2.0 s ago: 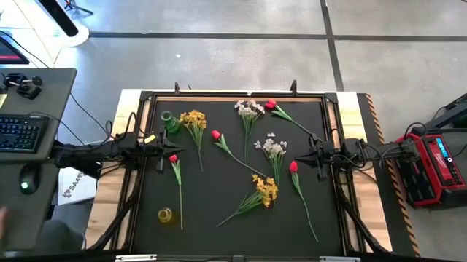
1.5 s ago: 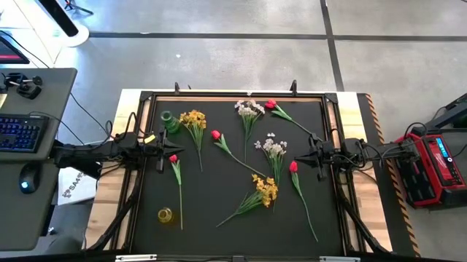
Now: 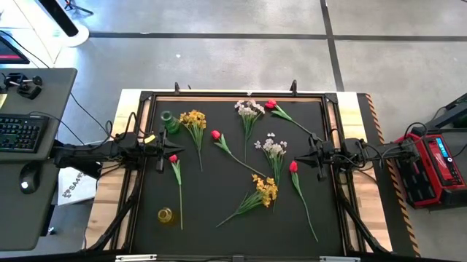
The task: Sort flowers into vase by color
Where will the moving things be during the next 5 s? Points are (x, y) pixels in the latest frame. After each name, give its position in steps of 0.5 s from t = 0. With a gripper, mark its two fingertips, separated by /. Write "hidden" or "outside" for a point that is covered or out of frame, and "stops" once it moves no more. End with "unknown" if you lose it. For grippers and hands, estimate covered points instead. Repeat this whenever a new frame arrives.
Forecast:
red tulip: (301, 195) (301, 195) (301, 195) (301, 195) (301, 195) (301, 195) (301, 194) (284, 186) (242, 166) (212, 164) (216, 164)
right gripper: (294, 158)/(294, 159) (296, 153)/(296, 155) (288, 148)/(288, 153) (280, 142)/(280, 151) (283, 158)/(285, 170) (288, 179)/(293, 195) (293, 189)/(297, 199) (279, 183)/(281, 186) (238, 165)/(238, 167) (207, 164)/(207, 167) (213, 165)/(213, 167)

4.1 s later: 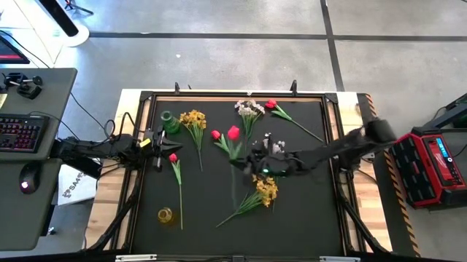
red tulip: (233, 162) (212, 164) (217, 165) (222, 168) (217, 169) stops
left gripper: (183, 146)/(183, 147) (183, 146)/(183, 147) (183, 147)/(183, 148) (182, 153)/(182, 154) (181, 156)/(181, 158) (177, 159)/(177, 161) (177, 174)/(177, 177) (177, 190)/(177, 193) (177, 205)/(177, 210) (163, 207)/(163, 216) (157, 207)/(157, 222)
right gripper: (229, 161)/(229, 163) (208, 165)/(208, 167) (214, 166)/(214, 168) (220, 166)/(220, 172) (218, 160)/(218, 174) (220, 172)/(220, 188) (221, 173)/(220, 190) (221, 174)/(221, 192) stops

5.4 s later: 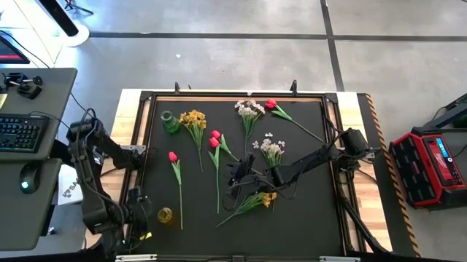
amber glass vase: (166, 216) (169, 216) (172, 216) (182, 218) (190, 213) (194, 213) (194, 213) (194, 213) (194, 214) (194, 215) (199, 220)
left gripper: (156, 205)/(156, 226) (164, 208)/(163, 226) (172, 210)/(172, 221) (182, 212)/(182, 221) (188, 208)/(188, 217) (189, 208)/(189, 216) (190, 202)/(188, 224) (195, 202)/(192, 225) (198, 206)/(196, 223) (198, 209)/(196, 222) (204, 215)/(201, 227)
right gripper: (222, 175)/(221, 194) (221, 174)/(220, 193) (220, 172)/(219, 191) (220, 171)/(218, 188) (221, 172)/(217, 184) (220, 172)/(217, 183) (220, 173)/(217, 184) (230, 189)/(230, 201) (240, 197)/(239, 212) (245, 201)/(243, 218) (260, 213)/(260, 229)

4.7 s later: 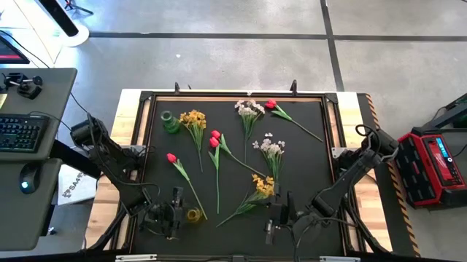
amber glass vase: (193, 215) (210, 217) (249, 201) (263, 219) (275, 228) (279, 225) stops
left gripper: (198, 210)/(196, 222) (215, 211)/(211, 223) (254, 196)/(247, 207) (268, 214)/(260, 225) (280, 222)/(272, 234) (279, 212)/(268, 227) (257, 196)/(246, 216) (216, 178)/(212, 199) (197, 171)/(197, 190) (192, 169)/(194, 188) (192, 169)/(193, 188)
right gripper: (247, 202)/(244, 221) (268, 219)/(269, 234) (283, 231)/(284, 246) (285, 229)/(285, 243) (285, 228)/(285, 242) (285, 231)/(285, 244) (275, 226)/(274, 238) (257, 202)/(256, 214) (255, 177)/(257, 191) (264, 168)/(266, 184) (271, 173)/(272, 182)

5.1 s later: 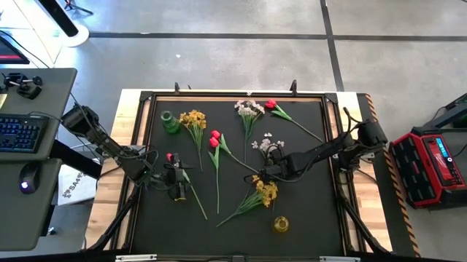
white flower bunch: (273, 161) (269, 157) (271, 155) (282, 181) (276, 205) (265, 232) (276, 228) (280, 218) (275, 208) (272, 198) (276, 191)
left gripper: (192, 169)/(193, 188) (196, 168)/(195, 188) (202, 177)/(198, 194) (202, 178)/(198, 194) (204, 178)/(198, 194) (204, 178)/(198, 194) (204, 178)/(198, 194) (204, 178)/(198, 194) (204, 178)/(198, 194) (203, 178)/(198, 194) (206, 186)/(200, 202)
right gripper: (272, 174)/(274, 181) (274, 172)/(275, 175) (275, 170)/(275, 173) (287, 193)/(286, 196) (283, 212)/(282, 215) (276, 226)/(276, 229) (280, 222)/(280, 225) (281, 216)/(281, 219) (281, 211)/(281, 215) (287, 207)/(284, 221) (288, 218)/(285, 233)

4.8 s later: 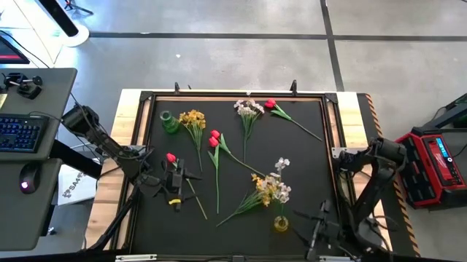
yellow flower bunch: (254, 199) (254, 199) (254, 199) (254, 199) (253, 198) (237, 190) (222, 199) (213, 225) (211, 237) (214, 242) (221, 245)
left gripper: (203, 179)/(198, 195) (211, 196)/(204, 213) (224, 210)/(217, 226) (226, 217)/(223, 224) (223, 215)/(222, 218) (210, 202)/(210, 205) (199, 207)/(199, 210) (191, 224)/(190, 227) (189, 231)/(188, 234) (189, 229)/(186, 238) (189, 222)/(184, 242)
right gripper: (293, 212)/(289, 226) (281, 226)/(279, 243) (264, 240)/(263, 256) (255, 252)/(254, 260) (248, 256)/(247, 261) (237, 252)/(235, 261) (222, 243)/(219, 257) (218, 239)/(215, 255) (216, 237)/(212, 253) (216, 237)/(212, 249) (218, 239)/(216, 245)

